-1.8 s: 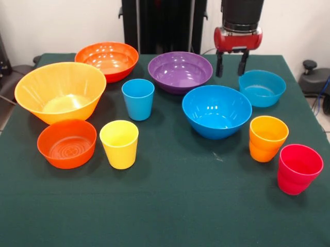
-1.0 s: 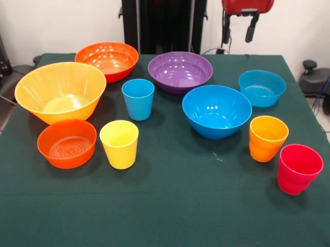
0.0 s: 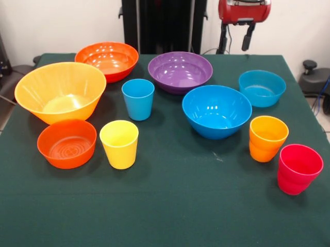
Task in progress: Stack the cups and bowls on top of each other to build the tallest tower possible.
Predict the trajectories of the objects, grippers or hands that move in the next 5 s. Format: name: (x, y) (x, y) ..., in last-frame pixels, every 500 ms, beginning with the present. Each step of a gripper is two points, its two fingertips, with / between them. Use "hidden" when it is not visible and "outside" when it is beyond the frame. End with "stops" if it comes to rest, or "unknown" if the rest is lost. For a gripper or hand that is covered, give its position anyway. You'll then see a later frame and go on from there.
red robot gripper with black fingers: (221, 52)/(244, 50) (220, 53)/(243, 51) (220, 54)/(242, 52) (220, 54)/(243, 52) (228, 55)/(250, 53) (238, 56)/(259, 54) (240, 58)/(261, 57) (239, 61)/(260, 60) stops

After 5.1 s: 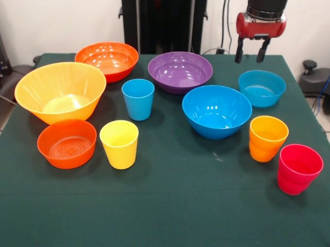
red robot gripper with black fingers: (237, 62)/(259, 62) (235, 61)/(257, 61) (226, 54)/(250, 55) (213, 51)/(238, 52) (204, 54)/(229, 56) (212, 56)/(237, 57) (221, 56)/(246, 57) (229, 56)/(254, 57) (232, 56)/(258, 57) (231, 56)/(257, 57) (227, 56)/(252, 57)

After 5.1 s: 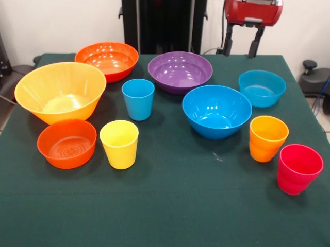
red robot gripper with black fingers: (226, 56)/(251, 57) (218, 59)/(243, 62) (218, 59)/(242, 62) stops

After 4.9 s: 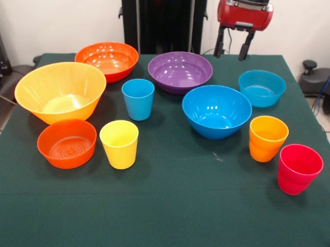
red robot gripper with black fingers: (217, 57)/(241, 60) (217, 57)/(241, 60) (217, 57)/(241, 60) (210, 56)/(236, 59) (203, 55)/(229, 58) (197, 56)/(225, 59) (202, 61)/(231, 63) (209, 64)/(239, 66) (210, 65)/(240, 67) (204, 66)/(235, 68) (188, 67)/(218, 68)

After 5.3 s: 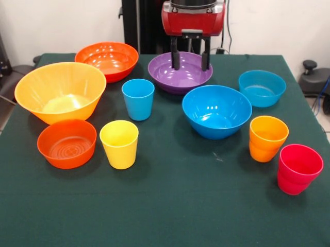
red robot gripper with black fingers: (176, 69)/(205, 70) (184, 70)/(213, 70) (195, 70)/(225, 70) (220, 69)/(249, 68) (172, 63)/(201, 62) (134, 59)/(162, 58) (132, 59)/(161, 57) (161, 61)/(189, 57) (185, 61)/(213, 57) (202, 61)/(229, 57) (194, 61)/(221, 58)

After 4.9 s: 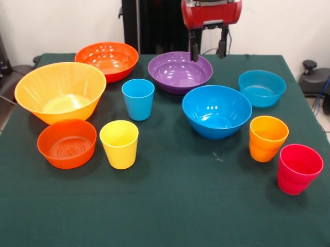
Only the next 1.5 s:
red robot gripper with black fingers: (194, 61)/(222, 58) (192, 61)/(219, 58) (188, 61)/(215, 58) (187, 61)/(214, 58)

